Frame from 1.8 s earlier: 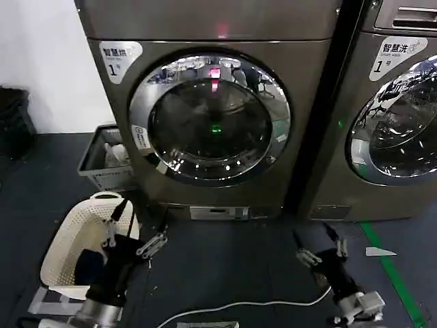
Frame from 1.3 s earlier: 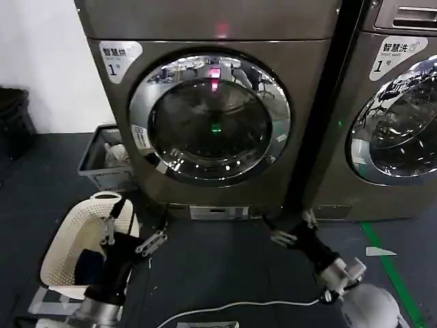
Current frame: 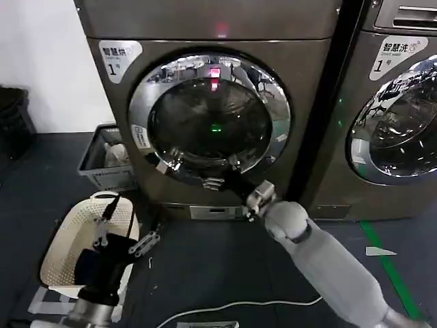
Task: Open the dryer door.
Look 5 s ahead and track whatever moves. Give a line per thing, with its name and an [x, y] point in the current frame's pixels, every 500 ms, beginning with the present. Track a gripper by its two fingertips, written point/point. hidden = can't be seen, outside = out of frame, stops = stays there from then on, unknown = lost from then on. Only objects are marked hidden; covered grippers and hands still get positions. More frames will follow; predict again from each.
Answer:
round chrome-rimmed dryer door: [210, 120] [210, 120] [210, 120] [210, 120] [210, 120] [210, 120] [210, 120] [205, 128] [204, 140] [204, 152] [222, 163]
left gripper: [119, 195]/[161, 207] [119, 193]/[159, 206] [119, 193]/[158, 206] [119, 193]/[157, 206] [117, 193]/[156, 205] [117, 194]/[155, 206] [116, 195]/[156, 207] [104, 190]/[143, 201] [74, 179]/[114, 187] [44, 167]/[84, 174] [100, 165]/[134, 179]
right gripper: [185, 172]/[215, 148] [169, 172]/[197, 146] [157, 164]/[186, 142] [145, 157]/[175, 138] [142, 153]/[166, 135] [139, 153]/[160, 134] [139, 156]/[156, 135] [130, 182]/[145, 152] [145, 214]/[148, 177] [160, 245]/[151, 203] [245, 239]/[243, 209]

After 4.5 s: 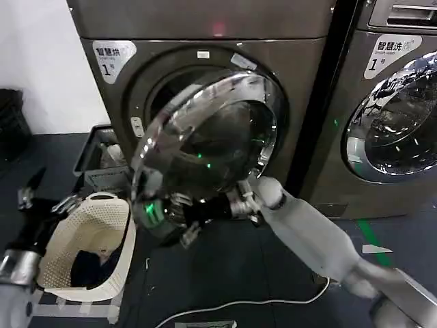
round chrome-rimmed dryer door: [204, 152] [222, 163] [241, 174] [271, 183] [352, 183] [371, 159] [371, 164] stops
left gripper: [44, 167]/[84, 174] [100, 165]/[134, 179] [156, 163]/[185, 184] [217, 164]/[241, 191] [298, 176]/[320, 202] [358, 177]/[381, 210] [344, 176]/[366, 209] [269, 170]/[290, 206] [193, 179]/[205, 212] [128, 197]/[121, 213] [106, 188]/[102, 194]
right gripper: [160, 245]/[151, 203] [245, 239]/[243, 209] [329, 233]/[334, 215] [396, 228]/[408, 219] outside outside outside outside outside outside outside

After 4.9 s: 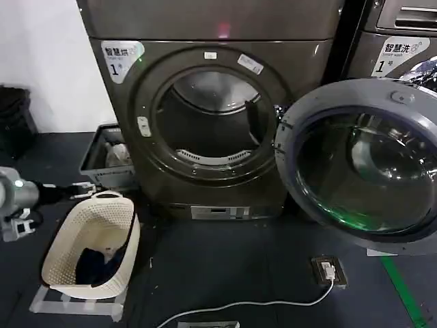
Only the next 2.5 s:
left gripper: [108, 187]/[104, 193] [98, 189]/[94, 195] [95, 205]/[87, 210] [91, 218]/[79, 225] [88, 230]/[67, 240] [85, 236]/[60, 249]

